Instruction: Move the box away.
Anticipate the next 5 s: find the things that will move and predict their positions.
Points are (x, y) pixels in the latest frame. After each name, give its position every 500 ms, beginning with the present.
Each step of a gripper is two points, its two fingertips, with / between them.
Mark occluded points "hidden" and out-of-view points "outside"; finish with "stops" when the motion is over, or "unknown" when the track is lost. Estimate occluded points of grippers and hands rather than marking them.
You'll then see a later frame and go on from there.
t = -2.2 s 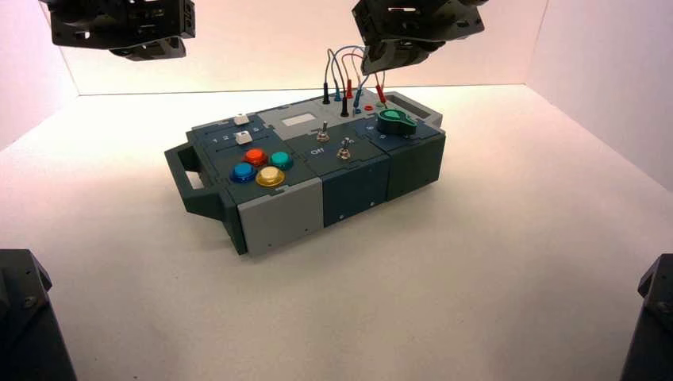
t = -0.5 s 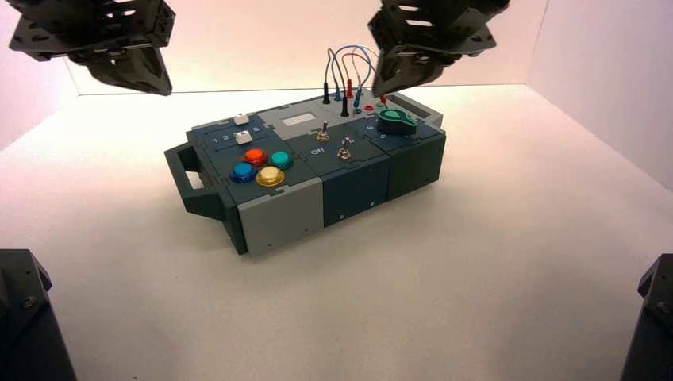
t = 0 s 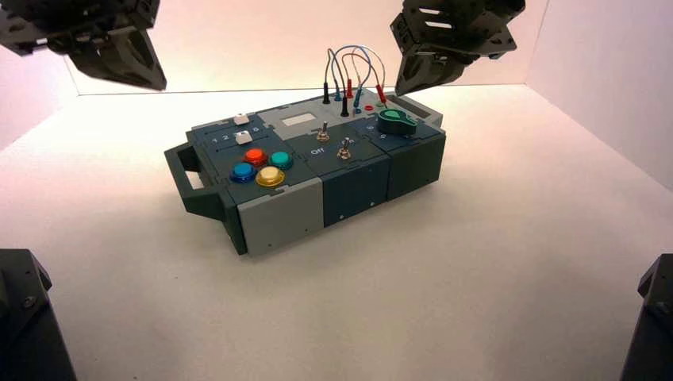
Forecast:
robot's left gripper: (153, 88)/(153, 88) (163, 133)/(163, 133) (169, 155)/(169, 155) (180, 162)/(180, 162) (190, 160)/(190, 160) (192, 164)/(192, 164) (195, 169)/(195, 169) (204, 164)/(205, 164) (207, 156)/(207, 156) (207, 152)/(207, 152) (202, 144)/(203, 144)
robot's right gripper: (402, 90)/(402, 90) (415, 78)/(415, 78) (416, 85)/(416, 85) (424, 89)/(424, 89) (422, 92)/(423, 92) (420, 96)/(420, 96) (411, 104)/(411, 104) (405, 105)/(405, 105) (401, 99)/(401, 99) (396, 98)/(396, 98) (387, 93)/(387, 93)

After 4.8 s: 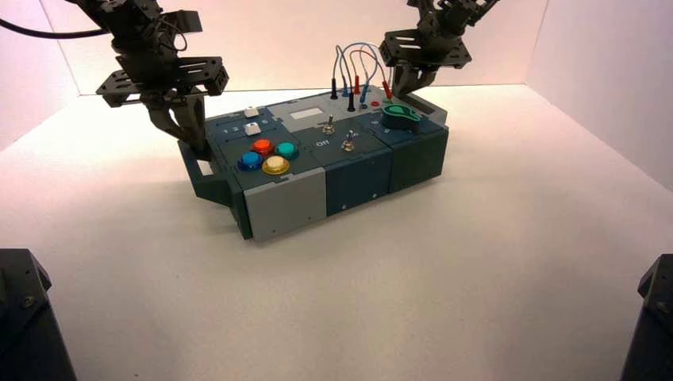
control box with buttons and wires: (314, 150) (308, 145) (301, 139) (301, 139) (302, 138) (303, 138) (303, 138) (304, 133) (308, 127) (310, 122) (309, 121)
robot's left gripper: (203, 148)/(204, 148) (199, 133)/(199, 133) (211, 107)/(211, 107) (209, 109)/(209, 109) (196, 115)/(196, 115) (189, 137)/(190, 137) (195, 136)/(195, 136) (201, 126)/(202, 126) (210, 108)/(210, 108) (215, 97)/(215, 97) (205, 105)/(206, 105)
robot's right gripper: (390, 95)/(390, 95) (382, 89)/(382, 89) (373, 84)/(373, 84) (367, 67)/(367, 67) (369, 73)/(369, 73) (369, 74)/(369, 74) (368, 74)/(368, 74) (368, 69)/(368, 69) (371, 68)/(371, 68) (372, 66)/(373, 66) (385, 68)/(385, 68)

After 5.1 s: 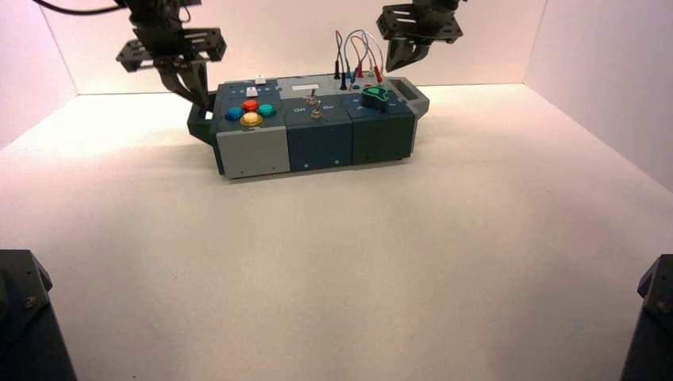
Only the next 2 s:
robot's left gripper: (204, 103)/(204, 103) (201, 46)/(201, 46) (184, 20)/(184, 20) (166, 28)/(166, 28) (151, 55)/(151, 55)
robot's right gripper: (388, 67)/(388, 67) (395, 37)/(395, 37) (415, 11)/(415, 11) (471, 6)/(471, 6) (518, 26)/(518, 26)

